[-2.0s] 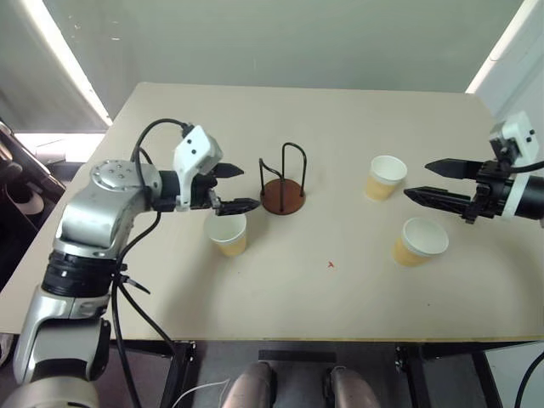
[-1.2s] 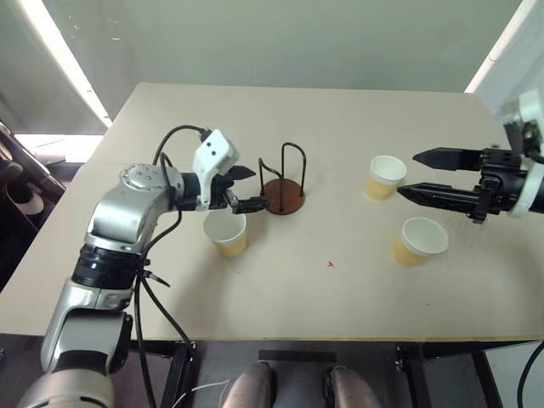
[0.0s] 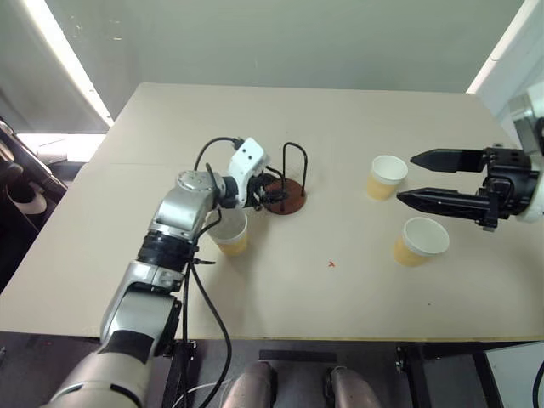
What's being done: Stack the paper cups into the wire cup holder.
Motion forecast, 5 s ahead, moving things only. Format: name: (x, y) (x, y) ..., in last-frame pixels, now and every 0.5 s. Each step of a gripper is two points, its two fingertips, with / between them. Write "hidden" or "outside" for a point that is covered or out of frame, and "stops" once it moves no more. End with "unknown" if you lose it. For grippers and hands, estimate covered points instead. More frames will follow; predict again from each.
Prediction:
wire cup holder with wooden base: (283, 184) (283, 180) (303, 188) (327, 224) (333, 235) stops
yellow and white paper cup: (385, 178) (385, 178) (389, 178) (389, 178) (389, 178) (389, 178) (389, 178) (386, 177) (386, 177) (378, 176) (366, 173)
left gripper: (277, 178)/(290, 195) (286, 183)/(289, 186) (298, 190)/(300, 194) (321, 224)/(324, 228) (326, 235)/(327, 242) (322, 221)/(317, 257) (297, 192)/(298, 229) (279, 159)/(286, 197) (277, 156)/(286, 195) (275, 159)/(285, 196) (275, 162)/(284, 198)
right gripper: (410, 161)/(396, 196) (412, 161)/(398, 195) (419, 165)/(403, 201) (440, 191)/(428, 234) (422, 201)/(411, 247) (415, 197)/(402, 243) (411, 160)/(396, 204) (392, 153)/(380, 190) (392, 161)/(384, 195) (377, 176)/(372, 184) (366, 177)/(362, 186)

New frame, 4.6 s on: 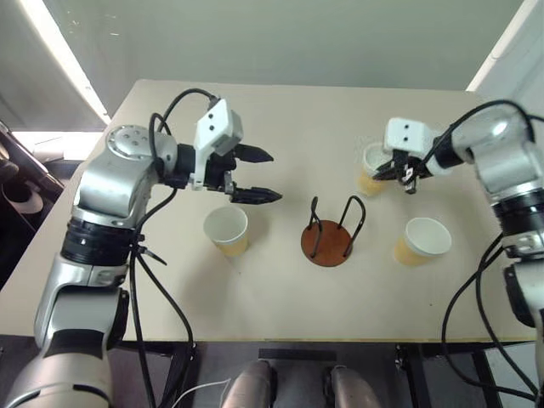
yellow and white paper cup: (377, 168) (363, 174) (348, 181) (341, 196) (335, 221) (331, 230) stops
yellow and white paper cup: (227, 230) (227, 230) (227, 230) (227, 230) (227, 230) (226, 231) (224, 232) (224, 232) (227, 222) (235, 195) (257, 164)
left gripper: (274, 160)/(283, 196) (275, 162)/(284, 199) (276, 164)/(285, 201) (268, 165)/(275, 205) (254, 166)/(259, 210) (238, 192)/(237, 237) (230, 211)/(227, 255) (227, 216)/(224, 259) (228, 209)/(223, 249) (242, 188)/(239, 221) (268, 162)/(267, 190)
right gripper: (376, 169)/(371, 178) (364, 180)/(360, 188) (352, 190)/(349, 199) (347, 181)/(345, 199) (343, 164)/(341, 196) (346, 160)/(349, 199) (351, 167)/(357, 209) (354, 167)/(359, 209) (363, 171)/(369, 213) (375, 181)/(385, 224) (387, 190)/(399, 234)

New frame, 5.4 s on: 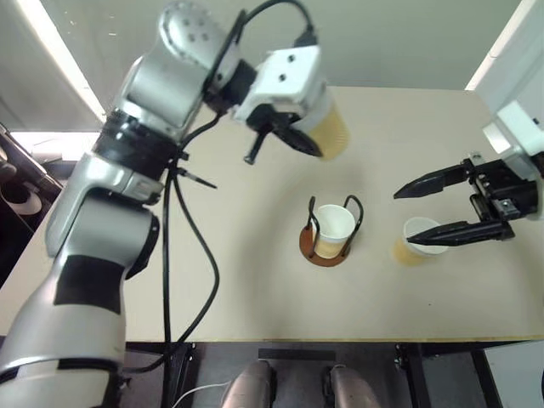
wire cup holder with wooden base: (327, 235) (327, 235) (327, 235) (327, 235) (325, 236) (325, 236) (323, 235) (321, 236) (318, 241) stops
yellow and white paper cup: (333, 231) (337, 232) (334, 232) (332, 232) (328, 233) (326, 232) (325, 229) (325, 229) (323, 233) stops
yellow and white paper cup: (316, 122) (351, 173) (342, 191) (326, 197) (324, 201) (325, 204) (326, 204) (329, 206) (330, 205) (324, 208) (325, 228)
left gripper: (328, 122)/(324, 156) (366, 177)/(348, 207) (355, 193)/(336, 221) (339, 200)/(318, 225) (339, 202)/(318, 227) (339, 204)/(319, 228) (340, 204)/(319, 229) (347, 206)/(311, 238) (347, 205)/(311, 238) (342, 205)/(306, 239) (338, 206)/(310, 233)
right gripper: (393, 196)/(406, 240) (398, 204)/(411, 249) (399, 206)/(412, 251) (401, 208)/(412, 252) (417, 189)/(420, 228) (426, 159)/(424, 197) (432, 136)/(430, 175) (432, 142)/(430, 180) (433, 144)/(431, 182) (434, 144)/(433, 181) (434, 149)/(431, 187)

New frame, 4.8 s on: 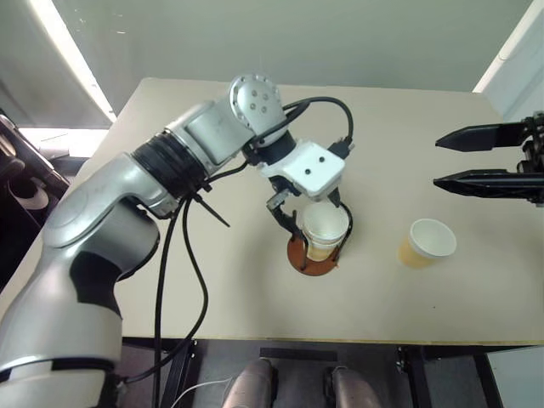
yellow and white paper cup: (427, 243) (427, 243) (427, 243) (422, 241) (417, 238) (423, 157) (337, 183) (331, 197) (320, 215) (315, 223) (315, 223)
left gripper: (339, 207)/(304, 241) (337, 204)/(320, 223) (297, 156)/(286, 183) (277, 161)/(271, 186) (267, 168)/(264, 194) (255, 167)/(252, 192) (258, 169)/(256, 194) (260, 170)/(256, 194) (261, 170)/(258, 194) (255, 168)/(255, 192) (244, 167)/(248, 189)
right gripper: (435, 144)/(433, 181) (431, 158)/(428, 196) (420, 218)/(416, 252) (422, 232)/(421, 264) (416, 241)/(414, 254) (433, 167)/(419, 181) (348, 191)/(342, 207) (340, 205)/(336, 218) (325, 191)/(331, 228) (374, 164)/(367, 203) (418, 157)/(396, 184)

